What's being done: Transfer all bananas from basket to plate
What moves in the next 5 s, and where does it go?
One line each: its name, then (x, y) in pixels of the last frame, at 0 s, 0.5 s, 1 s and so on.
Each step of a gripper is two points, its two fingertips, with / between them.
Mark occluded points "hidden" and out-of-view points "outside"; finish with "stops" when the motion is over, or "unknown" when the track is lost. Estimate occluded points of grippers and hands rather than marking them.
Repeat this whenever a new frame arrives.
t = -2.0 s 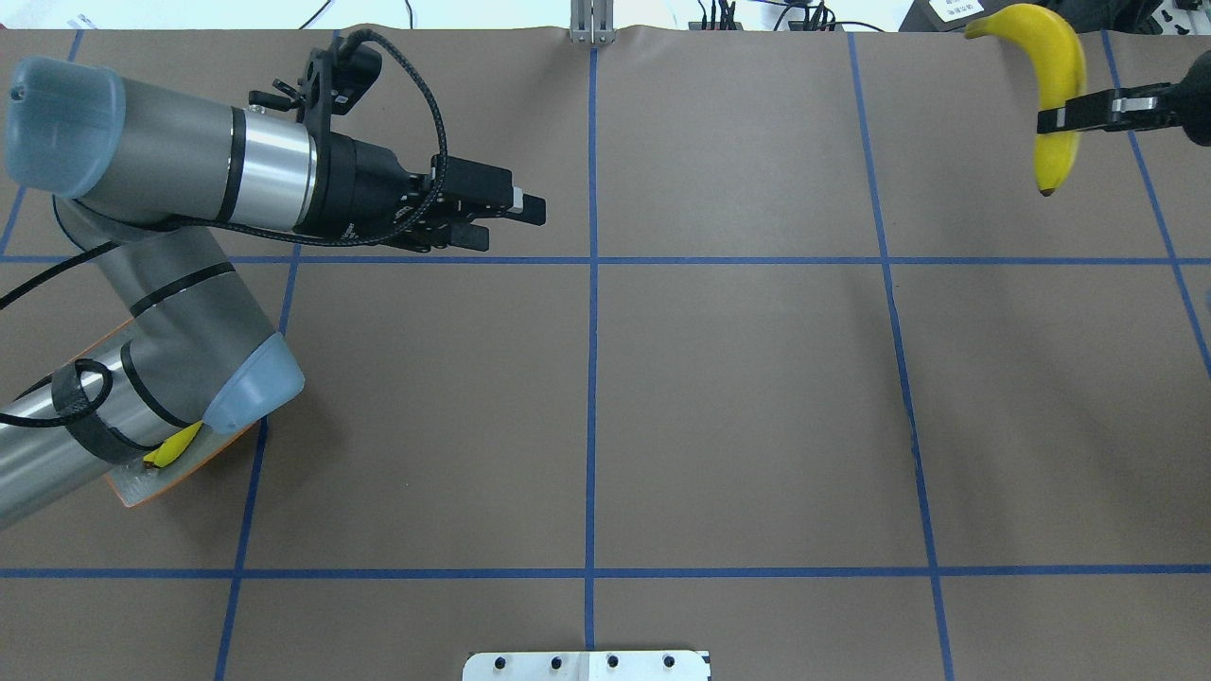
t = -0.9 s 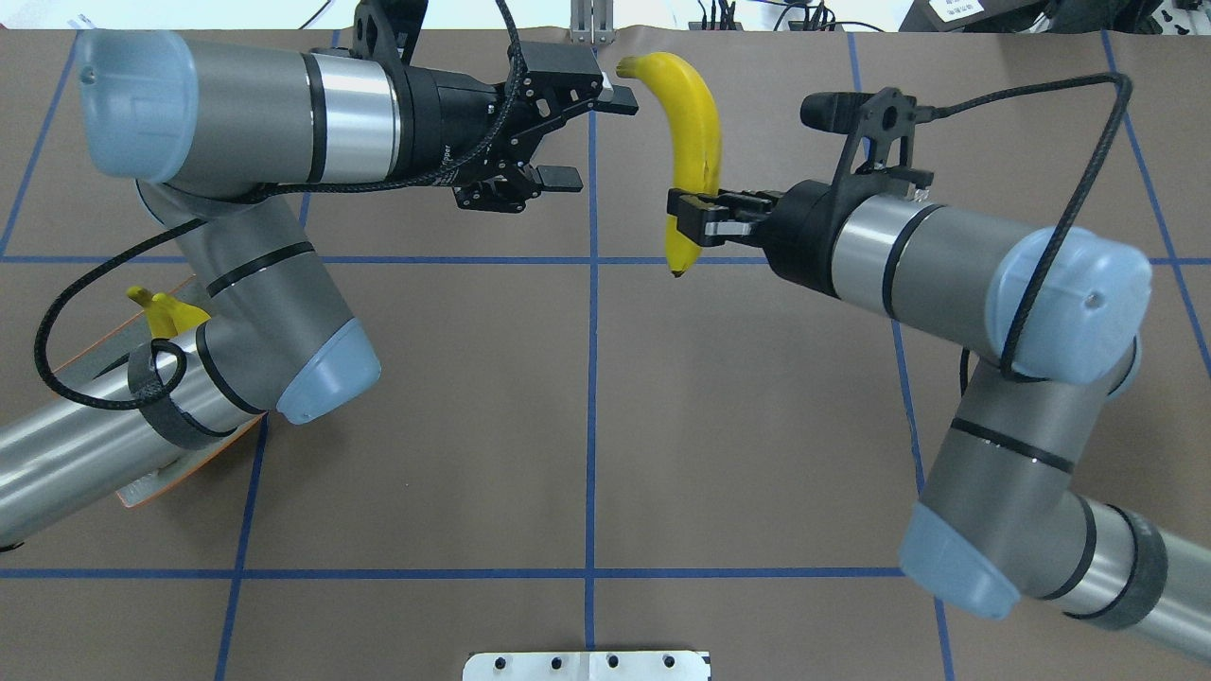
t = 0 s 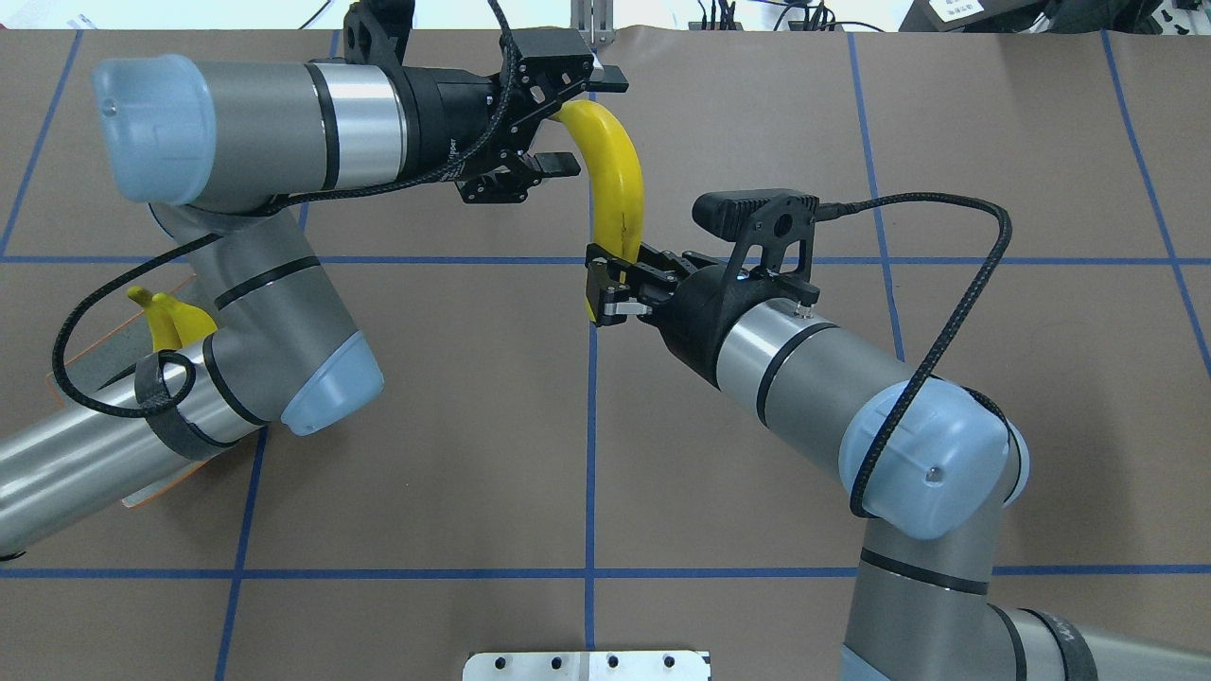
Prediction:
yellow banana: (609, 197) (593, 204) (582, 216) (574, 221) (502, 275) (402, 307) (296, 327) (215, 358) (189, 384) (196, 394) (201, 397)
robot's left gripper: (576, 160)/(620, 84) (583, 160)/(624, 90) (589, 155)/(608, 122) (583, 158)/(602, 125) (526, 210)/(544, 183) (398, 267)/(415, 247) (294, 291)/(317, 280) (239, 301)/(267, 292) (210, 325)/(241, 317) (198, 336)/(266, 321) (214, 333)/(283, 323)
robot's right gripper: (591, 255)/(628, 251) (571, 257)/(610, 252) (562, 252)/(602, 248) (543, 249)/(632, 239) (633, 193)/(715, 192) (821, 117)/(899, 124) (1017, 122)/(1095, 116) (1089, 133)/(1168, 122) (1093, 136)/(1172, 125) (1094, 137)/(1173, 126) (1131, 144)/(1209, 131)

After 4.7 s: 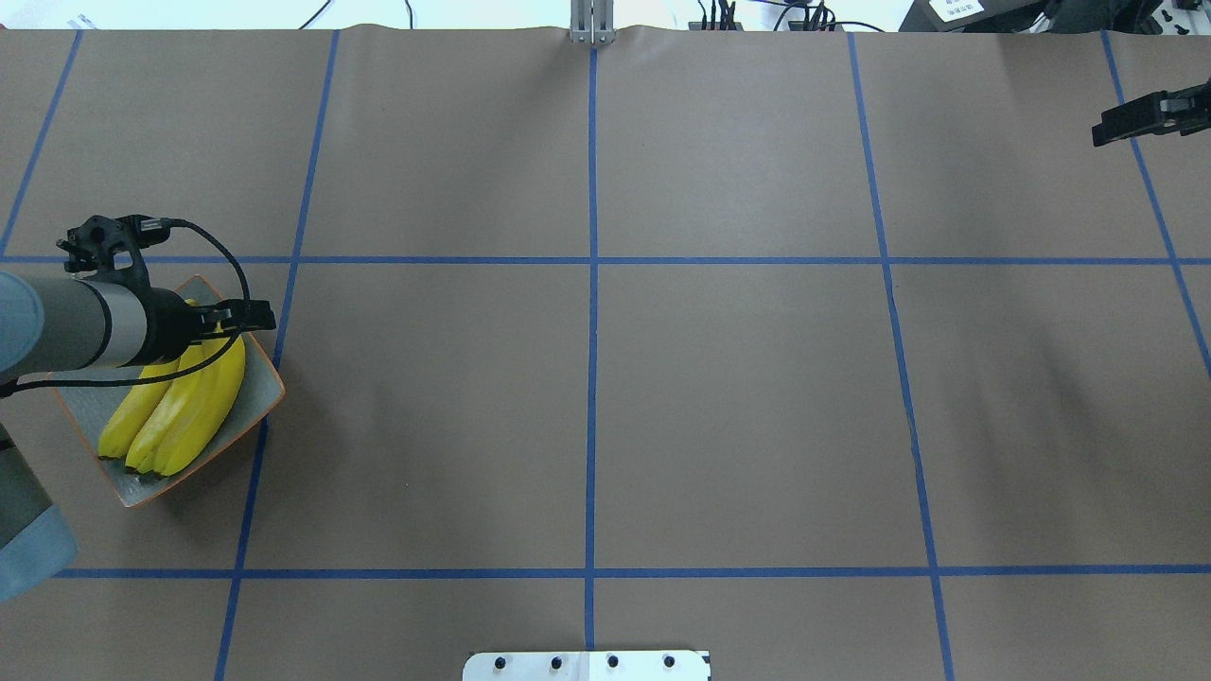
robot's left gripper: (201, 334)/(269, 320) (221, 331)/(289, 321) (245, 321)/(313, 312) (262, 312)/(328, 303) (273, 304)/(340, 296) (279, 301)/(346, 293) (281, 300)/(347, 292) (282, 299)/(349, 291) (285, 298)/(352, 290) (287, 300)/(353, 292) (310, 298)/(376, 290)
robot's right gripper: (1097, 137)/(1176, 127) (1175, 154)/outside outside outside outside outside outside outside outside outside outside

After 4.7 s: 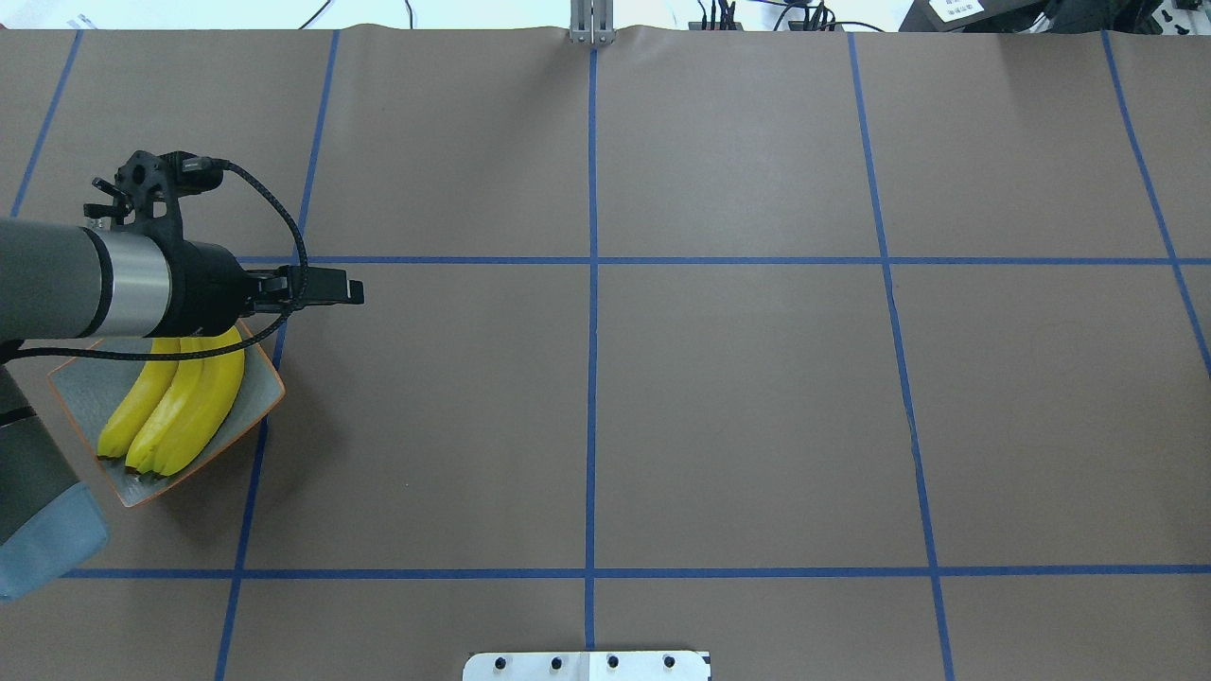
bright greenish-yellow banana: hidden hidden hidden (1090, 109) (928, 126) (807, 192) (690, 256) (676, 284) (662, 313) (650, 326) (593, 333)
robot's left gripper: (293, 300)/(359, 292) (326, 299)/(392, 290) (400, 290)/(467, 280) (487, 282)/(557, 271) (590, 320)/(664, 317) (627, 363)/(700, 368) (629, 366)/(702, 371) (632, 365)/(705, 370) (647, 366)/(702, 370) (660, 368)/(690, 370) (639, 374)/(668, 376)
robot's right gripper: outside outside outside (1103, 36)/(1128, 61) (916, 76)/(942, 98) (787, 129)/(813, 153) (694, 189)/(722, 212) (651, 212)/(681, 235) (641, 245)/(671, 266) (643, 263)/(677, 284) (679, 174)/(749, 229)

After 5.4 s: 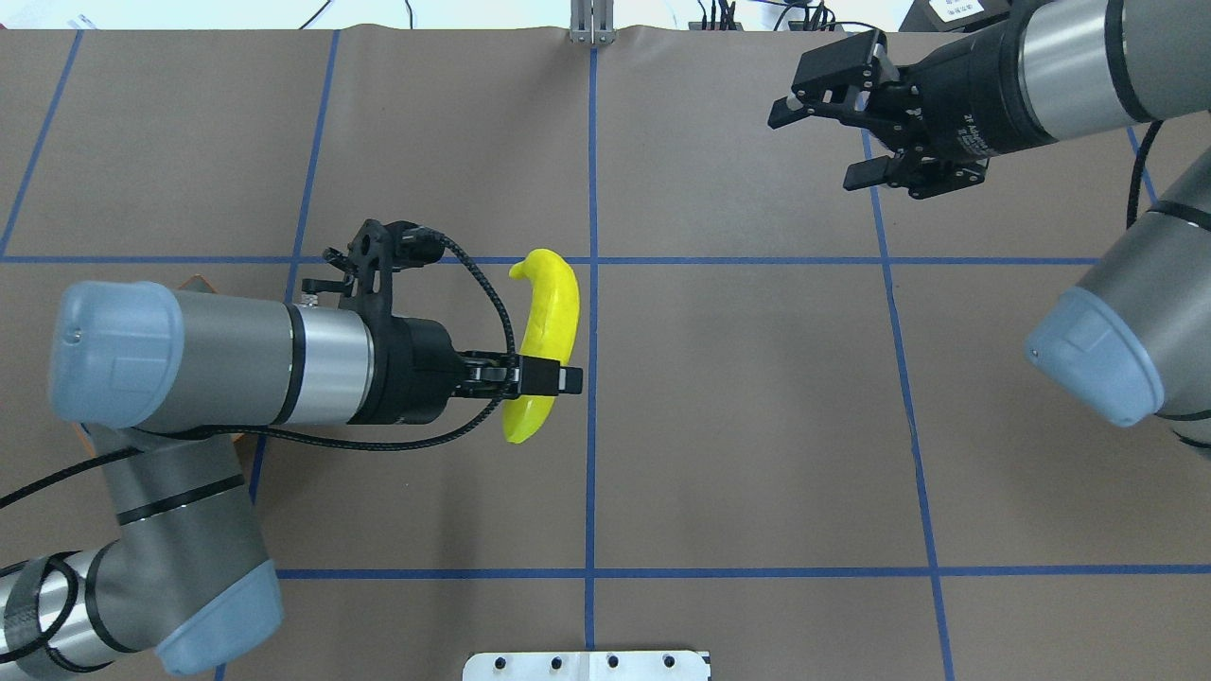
bright greenish-yellow banana: (543, 340) (416, 337) (304, 341) (222, 371) (213, 389) (214, 403) stops
robot's left gripper: (549, 376)/(574, 377) (408, 367)/(431, 372) (300, 376)/(322, 386) (207, 403)/(229, 419) (192, 428)/(213, 446) (173, 418)/(220, 465) (163, 392)/(213, 437) (47, 288)/(110, 330) outside outside outside
robot's right gripper: (779, 120)/(847, 176) (929, 124)/(1001, 161) (1076, 143)/(1154, 157) (1142, 145)/outside (1148, 145)/outside (1151, 142)/outside (1174, 144)/outside outside outside outside outside

